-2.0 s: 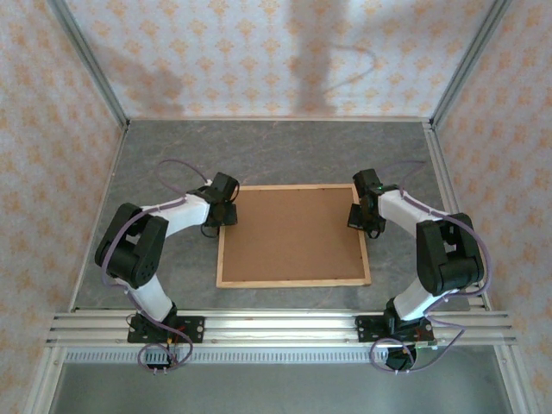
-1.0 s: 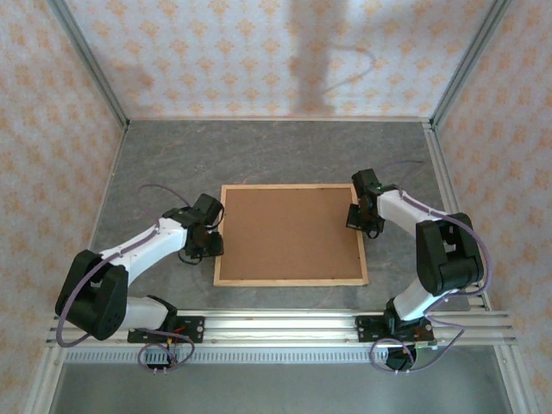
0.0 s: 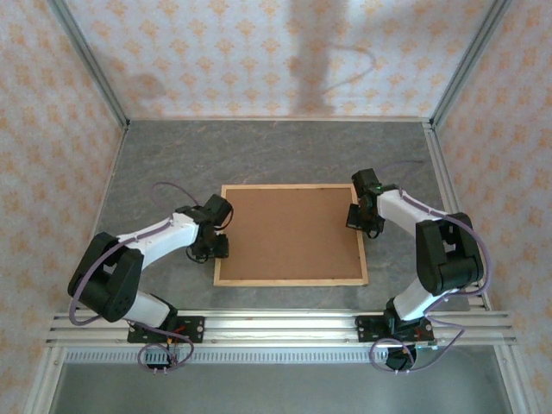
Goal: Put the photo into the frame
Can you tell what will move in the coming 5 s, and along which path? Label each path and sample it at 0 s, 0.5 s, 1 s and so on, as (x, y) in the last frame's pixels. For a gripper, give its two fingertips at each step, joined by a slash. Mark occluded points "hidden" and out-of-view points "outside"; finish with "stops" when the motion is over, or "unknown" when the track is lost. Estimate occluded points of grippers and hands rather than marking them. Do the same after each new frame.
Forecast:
wooden picture frame: (290, 234) (290, 234) (290, 234) (290, 234) (285, 232) (273, 225) (265, 219) (265, 219) (264, 217) (263, 214) (260, 211)
robot's left gripper: (210, 255)/(223, 254) (209, 255)/(225, 256) (210, 255)/(227, 257) (209, 254)/(228, 256) (213, 247)/(233, 249) (234, 222)/(255, 227) (283, 247)/(293, 266) (295, 254)/(298, 267) (298, 259)/(298, 261) (298, 252)/(298, 252) (294, 247)/(296, 253)
robot's right gripper: (359, 227)/(359, 227) (359, 227)/(359, 227) (359, 227)/(359, 227) (359, 227)/(359, 227) (360, 226)/(360, 226) (340, 212)/(340, 212) (332, 202)/(349, 206) (341, 218)/(359, 223) (335, 236)/(356, 241) (325, 238)/(342, 246) (330, 236)/(337, 240)

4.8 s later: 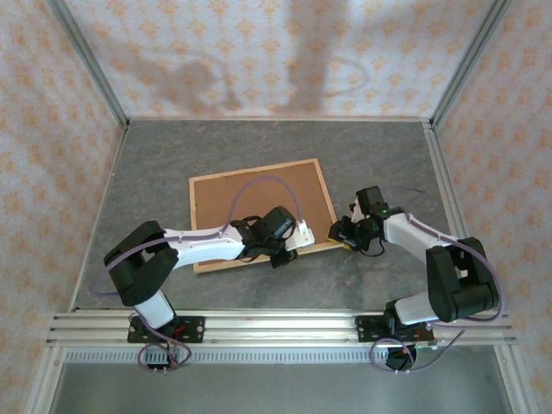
wooden picture frame: (261, 213) (258, 208) (255, 204) (254, 199) (239, 171) (241, 139) (253, 139) (248, 158) (248, 172) (254, 187) (255, 191)
robot's left gripper: (296, 251)/(296, 252) (291, 239)/(297, 261) (284, 228)/(288, 247) (283, 223)/(284, 227) (266, 169)/(269, 172) (237, 98)/(243, 100) (224, 104)/(228, 102) (201, 142)/(203, 138) (205, 176)/(206, 172) (217, 209)/(220, 201) (216, 221)/(220, 210)
robot's right gripper: (330, 238)/(339, 243) (329, 236)/(336, 240) (328, 229)/(334, 233) (326, 217)/(338, 224) (363, 152)/(383, 163) (362, 151)/(382, 162) (355, 161)/(375, 171) (339, 175)/(360, 183) (327, 186)/(349, 194) (329, 195)/(351, 202) (329, 196)/(351, 203)

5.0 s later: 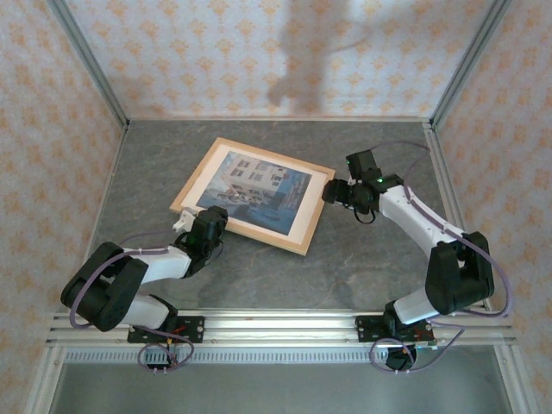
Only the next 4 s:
wooden picture frame: (255, 191) (256, 193) (262, 202) (267, 211) (273, 220) (280, 207) (287, 193) stops
robot's left gripper: (216, 222)/(220, 210) (203, 225)/(215, 206) (206, 228)/(222, 209) (207, 227)/(225, 210) (212, 222)/(231, 208) (238, 179)/(256, 168) (216, 173)/(237, 162) (159, 190)/(190, 184) (160, 191)/(191, 187)
robot's right gripper: (329, 196)/(351, 203) (316, 168)/(341, 174) (303, 163)/(327, 165) (314, 187)/(332, 189) (327, 227)/(345, 232) (332, 229)/(348, 234) (346, 209)/(371, 216) (382, 188)/(413, 197) (378, 193)/(408, 201)

